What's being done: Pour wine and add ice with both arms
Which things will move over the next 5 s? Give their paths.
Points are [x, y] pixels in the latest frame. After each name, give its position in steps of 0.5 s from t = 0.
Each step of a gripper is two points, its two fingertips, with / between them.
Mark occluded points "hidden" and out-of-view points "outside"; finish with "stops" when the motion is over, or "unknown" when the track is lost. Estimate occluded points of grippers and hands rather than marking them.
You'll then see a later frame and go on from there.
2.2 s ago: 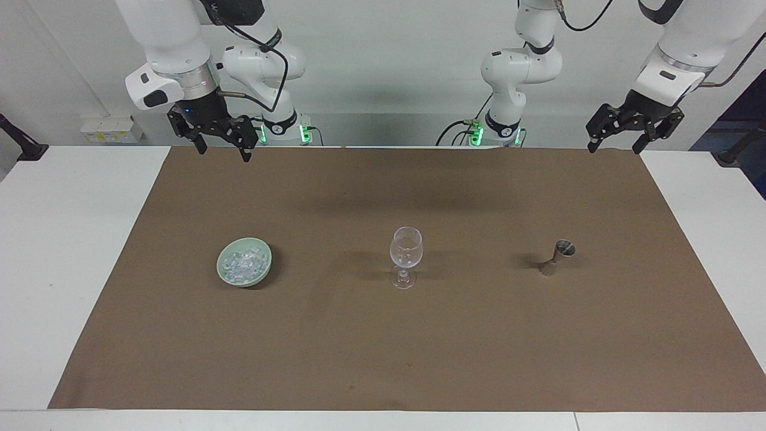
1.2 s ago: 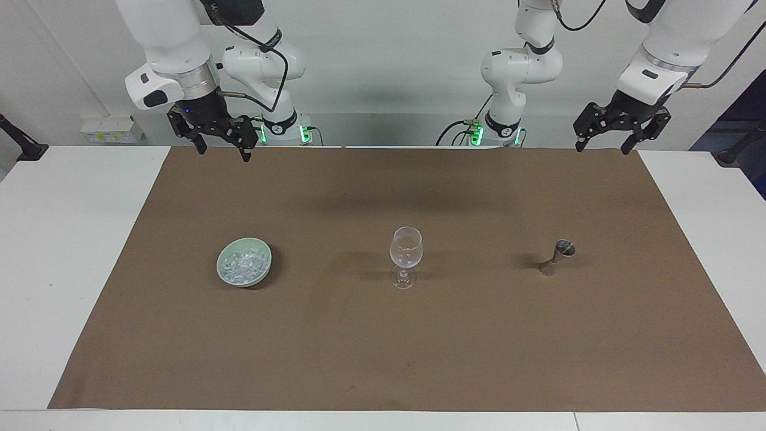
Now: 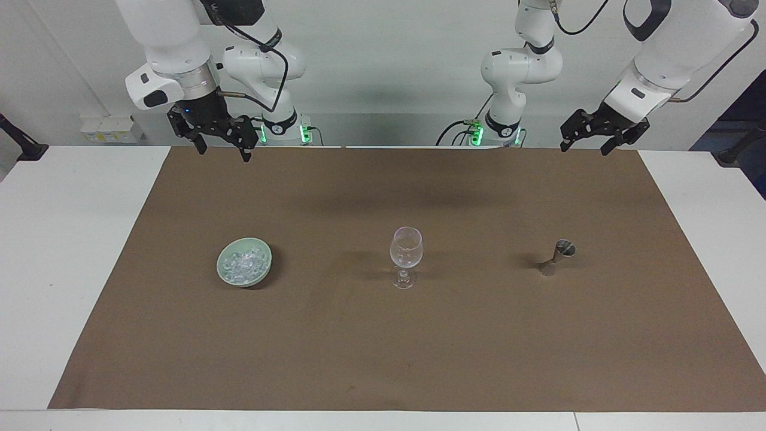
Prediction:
robot's left gripper: [564, 149]/[602, 151] [565, 152]/[599, 147] [567, 172]/[591, 161] [576, 194]/[587, 176] [591, 218]/[590, 195] [597, 241]/[590, 215] [602, 255]/[587, 226] [591, 271]/[575, 241] [578, 276]/[563, 246] [573, 276]/[559, 246] [566, 277]/[553, 247]

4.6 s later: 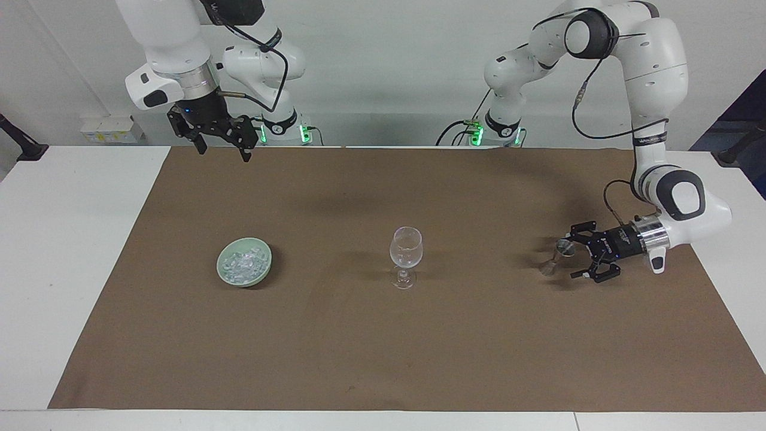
metal jigger: [557, 257] [557, 257] [557, 257] [557, 257] [557, 257] [557, 257] [555, 255] [555, 254] [551, 250] [539, 243] [529, 240]
robot's left gripper: [571, 276]/[557, 246] [565, 276]/[553, 247] [561, 274]/[550, 245] [558, 271]/[549, 248] [556, 270]/[548, 250] [553, 266]/[548, 253] [551, 263]/[548, 256] [550, 262]/[547, 255] [550, 260]/[547, 253] [531, 251]/[529, 244] [522, 252]/[520, 244]

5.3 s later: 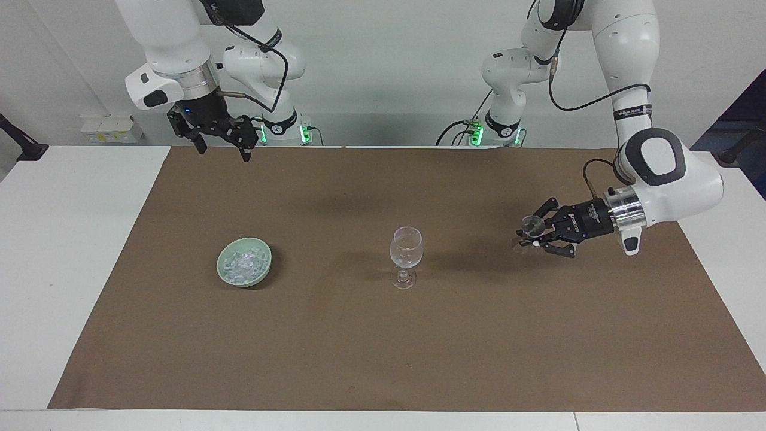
metal jigger: [527, 233] [517, 228] [499, 230] [449, 229] [437, 227] [437, 227] [435, 230] [435, 231] [429, 233] [431, 238] [432, 242]
robot's left gripper: [522, 245]/[519, 236] [514, 239]/[511, 231] [474, 241]/[472, 233] [445, 241]/[443, 233] [432, 239]/[431, 231] [434, 239]/[433, 231] [434, 242]/[433, 235] [427, 243]/[426, 235] [431, 246]/[431, 239] [432, 251]/[432, 245] [429, 252]/[429, 246]

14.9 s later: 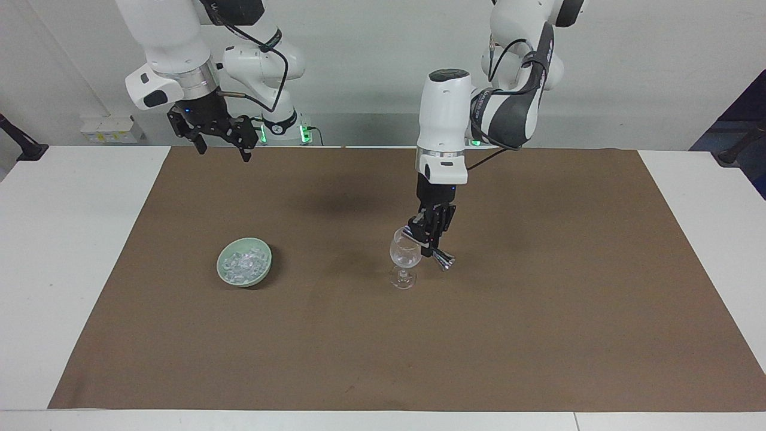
metal jigger: [429, 247] [430, 248] [430, 248] [428, 248] [427, 246] [426, 231] [444, 232] [500, 242] [541, 246] [564, 248] [578, 251]
robot's left gripper: [427, 256]/[432, 252] [428, 257]/[433, 254] [427, 257]/[432, 254] [426, 257]/[431, 253] [428, 254]/[433, 250] [427, 238]/[430, 233] [461, 243]/[459, 236] [497, 252]/[493, 244] [536, 262]/[531, 253] [559, 256]/[555, 248] [569, 263]/[565, 256]
robot's right gripper: [205, 151]/[246, 158] [205, 151]/[246, 158] [205, 151]/[246, 158] [205, 151]/[246, 158] [205, 151]/[246, 158] [205, 151]/[246, 158] [205, 151]/[246, 158] [205, 151]/[246, 158] [205, 151]/[246, 158] [200, 151]/[241, 158] [189, 160]/[231, 166]

